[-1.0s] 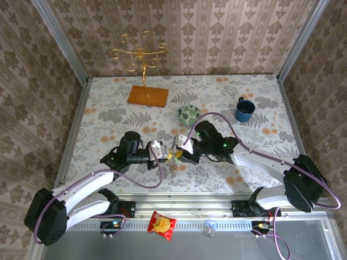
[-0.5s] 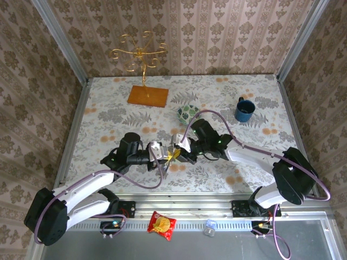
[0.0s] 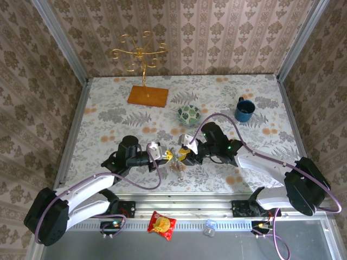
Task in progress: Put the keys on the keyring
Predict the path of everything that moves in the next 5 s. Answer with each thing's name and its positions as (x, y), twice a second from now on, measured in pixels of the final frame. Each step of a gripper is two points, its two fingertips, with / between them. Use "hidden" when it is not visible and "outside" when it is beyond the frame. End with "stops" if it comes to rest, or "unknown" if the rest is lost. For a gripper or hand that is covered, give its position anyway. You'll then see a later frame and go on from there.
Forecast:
large perforated metal keyring: (176, 162) (173, 158) (172, 155) (172, 155) (171, 156) (171, 156) (171, 159) (173, 156) (163, 159) (148, 159) (165, 156)
key with blue tag: hidden hidden hidden hidden hidden hidden hidden hidden (156, 164) (160, 160) (180, 163)
robot's left gripper: (172, 155)/(172, 156) (172, 151)/(172, 152) (172, 151)/(172, 151) (172, 149)/(172, 150) (171, 149)/(171, 149) (170, 149)/(171, 149) (169, 151)/(169, 151) (165, 144)/(170, 154) (115, 125)/(133, 129) (96, 131)/(115, 129) (98, 131)/(118, 129)
robot's right gripper: (179, 159)/(180, 153) (174, 161)/(175, 155) (175, 156)/(176, 153) (174, 157)/(175, 150) (173, 159)/(175, 151) (173, 153)/(174, 150) (174, 150)/(174, 149) (178, 150)/(178, 149) (160, 148)/(160, 148) (161, 149)/(161, 148) (188, 150)/(188, 149)

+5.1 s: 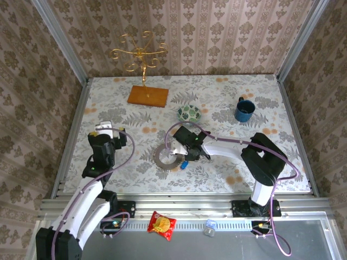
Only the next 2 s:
robot's left gripper: (97, 132)/(119, 129) (99, 132)/(119, 131) (103, 131)/(122, 130) (106, 124)/(125, 124) (105, 122)/(124, 122)
robot's right gripper: (191, 153)/(191, 148) (212, 133)/(222, 125) (230, 128)/(242, 126) (231, 120)/(245, 119) (229, 120)/(247, 119)

